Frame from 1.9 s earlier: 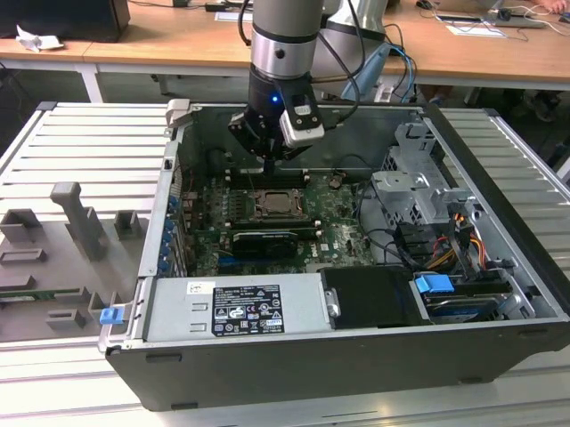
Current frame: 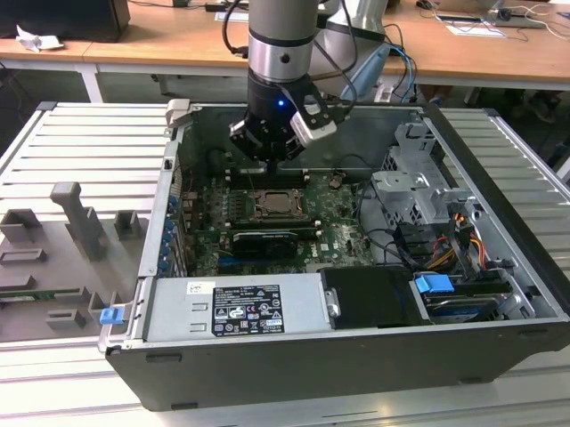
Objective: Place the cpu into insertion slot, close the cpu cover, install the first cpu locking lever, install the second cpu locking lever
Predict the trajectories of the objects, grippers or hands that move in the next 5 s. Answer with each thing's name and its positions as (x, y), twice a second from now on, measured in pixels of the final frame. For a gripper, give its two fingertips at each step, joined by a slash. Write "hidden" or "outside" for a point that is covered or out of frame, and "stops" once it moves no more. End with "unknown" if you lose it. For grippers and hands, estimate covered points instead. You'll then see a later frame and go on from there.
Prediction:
gripper: (271, 181)/(271, 181) (269, 181)/(268, 181) (263, 181)/(263, 181) (256, 182)/(255, 182) (248, 183)/(247, 184) (240, 183)/(240, 183) (237, 183)/(237, 183) (236, 183)/(235, 183) stops

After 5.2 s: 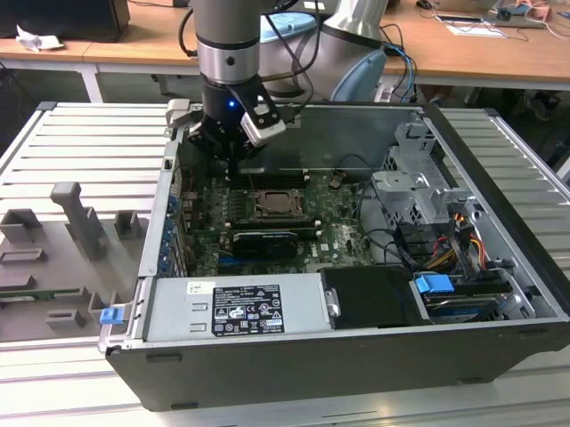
metal cpu locking lever: (251, 181) (252, 181) (252, 181) (254, 181) (258, 181) (263, 181) (267, 182) (272, 182) stops
gripper: (234, 180)/(234, 180) (235, 176)/(234, 176) (240, 174)/(239, 174) (246, 173)/(246, 173) (253, 174)/(253, 174) (258, 175)/(258, 175) (262, 175)/(262, 175) (268, 176)/(267, 176) (271, 175)/(270, 175) (272, 178)/(272, 178) (274, 180)/(273, 180)

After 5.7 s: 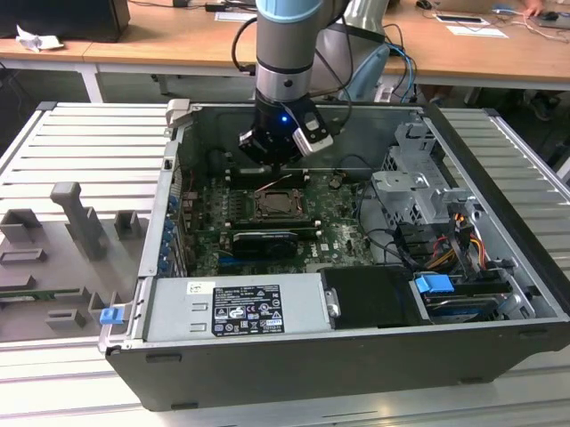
gripper: (275, 181)/(275, 181) (278, 181)/(278, 182) (280, 182)/(279, 182) (281, 183)/(281, 183) (282, 183)/(282, 183) (284, 184)/(283, 184) (285, 185)/(285, 185) stops

